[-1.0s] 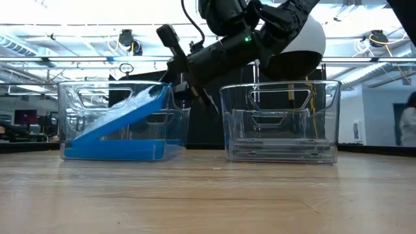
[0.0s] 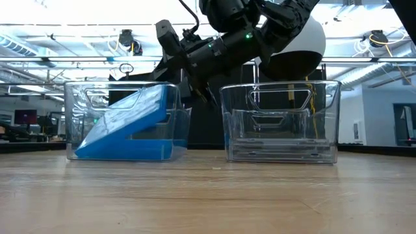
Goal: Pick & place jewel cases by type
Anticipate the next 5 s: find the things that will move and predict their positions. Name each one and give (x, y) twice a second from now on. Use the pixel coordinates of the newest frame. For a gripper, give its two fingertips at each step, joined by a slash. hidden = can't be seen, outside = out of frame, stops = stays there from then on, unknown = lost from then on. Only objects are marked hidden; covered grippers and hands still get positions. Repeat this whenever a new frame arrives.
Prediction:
blue jewel case: (126, 120) (126, 124) (126, 134) stops
left gripper: outside outside outside outside outside outside outside outside (82, 33)/(79, 32) (88, 45)/(86, 44) (92, 47)/(90, 46)
right gripper: (142, 86)/(159, 101) (148, 83)/(165, 96) (159, 73)/(172, 83) (181, 26)/(185, 36) outside (304, 10)/(306, 12) outside (341, 8)/(343, 9) (336, 20)/(338, 21) (332, 30)/(333, 31) (332, 30)/(333, 31)

